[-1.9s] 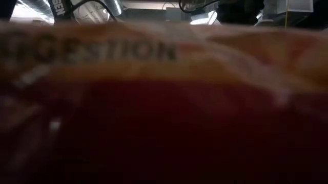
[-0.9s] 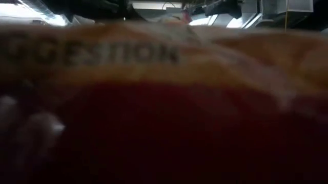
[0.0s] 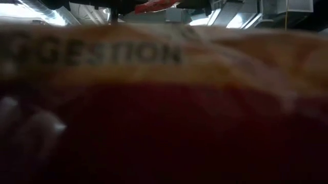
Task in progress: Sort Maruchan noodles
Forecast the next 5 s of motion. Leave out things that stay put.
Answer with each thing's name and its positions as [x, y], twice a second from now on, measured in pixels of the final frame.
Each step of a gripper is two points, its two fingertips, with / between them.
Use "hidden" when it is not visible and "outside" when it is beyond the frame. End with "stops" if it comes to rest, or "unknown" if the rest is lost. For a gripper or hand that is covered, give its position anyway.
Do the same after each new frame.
red noodle packet: [157, 4] [156, 18] hidden hidden hidden hidden hidden hidden hidden hidden hidden
robot's left gripper: [148, 3]/[148, 2] [143, 22]/[144, 22] [168, 42]/[168, 43] [182, 70]/[182, 71] [191, 70]/[191, 70] [186, 73]/[186, 74] [187, 75]/[187, 78] [184, 61]/[183, 66] [160, 12]/[163, 15] [144, 7]/[148, 9] [145, 10]/[148, 11]
robot's right gripper: outside/[177, 4] outside outside outside outside outside outside outside/[220, 10] [204, 50]/[214, 56] [203, 85]/[215, 87] [205, 91]/[215, 93]

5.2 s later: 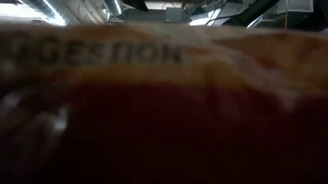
robot's left gripper: [145, 10]/[148, 11] [145, 10]/[148, 12] [144, 11]/[147, 12] [143, 14]/[146, 16] [145, 15]/[148, 16] [165, 31]/[166, 30] [179, 65]/[179, 65] [176, 66]/[176, 68] [179, 55]/[181, 57] [180, 60]/[182, 60] [174, 63]/[178, 65]
robot's right gripper: [204, 96]/[212, 98] [209, 95]/[209, 95] [204, 74]/[205, 74] [194, 81]/[194, 81] [182, 86]/[185, 84] [206, 37]/[212, 42] [232, 25]/[239, 30] [233, 26]/[240, 31] [233, 26]/[240, 31] [233, 26]/[239, 31] [229, 24]/[236, 30]

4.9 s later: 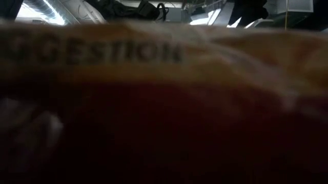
robot's left gripper: [176, 63]/[181, 63] [168, 61]/[174, 66] [173, 69]/[174, 71] [181, 76]/[179, 79] [180, 87]/[177, 91] [179, 85]/[176, 91] [185, 62]/[185, 65] [188, 81]/[188, 83] [180, 90]/[179, 91] [186, 74]/[186, 74] [179, 86]/[179, 86]
robot's right gripper: [229, 24]/[236, 29] [229, 25]/[237, 30] [229, 25]/[237, 30] [229, 25]/[237, 30] [229, 25]/[237, 30] [229, 25]/[237, 30] [230, 26]/[238, 30] [230, 26]/[238, 30] [230, 25]/[238, 30] [224, 31]/[232, 35] [202, 60]/[208, 63]

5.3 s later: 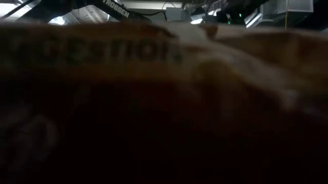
robot's left gripper: [178, 87]/[178, 87] [178, 87]/[178, 87] [178, 87]/[178, 87] [178, 90]/[178, 90] [178, 88]/[178, 88] [175, 91]/[175, 91] [177, 90]/[177, 90] [169, 86]/[169, 86] [168, 85]/[169, 84] [166, 92]/[167, 88] [164, 101]/[166, 99]
robot's right gripper: [206, 76]/[207, 79] [197, 91]/[197, 90] [194, 102]/[195, 98] [191, 98]/[194, 95] [189, 98]/[192, 97] [180, 101]/[181, 99] [184, 103]/[184, 103] [188, 103]/[188, 103] [188, 106]/[188, 106] stops

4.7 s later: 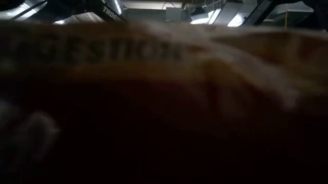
robot's left gripper: [167, 96]/[168, 93] [165, 101]/[165, 100] [168, 91]/[168, 91] [169, 94]/[169, 94] [168, 96]/[169, 96] [174, 82]/[176, 81] [167, 102]/[168, 102] [172, 83]/[173, 83] [173, 63]/[175, 62] [154, 14]/[154, 9] outside
robot's right gripper: [189, 107]/[189, 107] [189, 107]/[189, 107] [190, 107]/[190, 107] [190, 107]/[190, 107] [191, 108]/[191, 108] [190, 108]/[191, 108] [191, 106]/[191, 106] [195, 92]/[195, 92] [207, 99]/[207, 99] [205, 55]/[205, 55] [249, 23]/[248, 24]

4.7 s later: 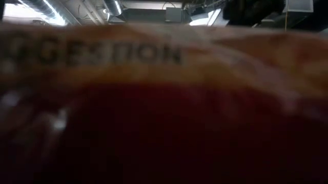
red and orange noodle packet: [164, 105] [164, 105] [164, 105] [164, 105] [164, 104] [164, 99] [163, 92] stops
robot's left gripper: outside outside [80, 17]/outside [90, 103]/[94, 85] [100, 125]/[116, 93] [98, 129]/[116, 94] [109, 134]/[127, 87] [111, 137]/[130, 92] [109, 139]/[128, 95] stops
robot's right gripper: [217, 36]/[217, 36] [268, 15]/[264, 25] [266, 17]/[271, 36] [237, 39]/[249, 60] [216, 56]/[235, 77] [195, 76]/[217, 102] [184, 95]/[207, 118] [151, 78]/[170, 99] [194, 66]/[209, 88] [254, 120]/[266, 136] [180, 114]/[199, 131]

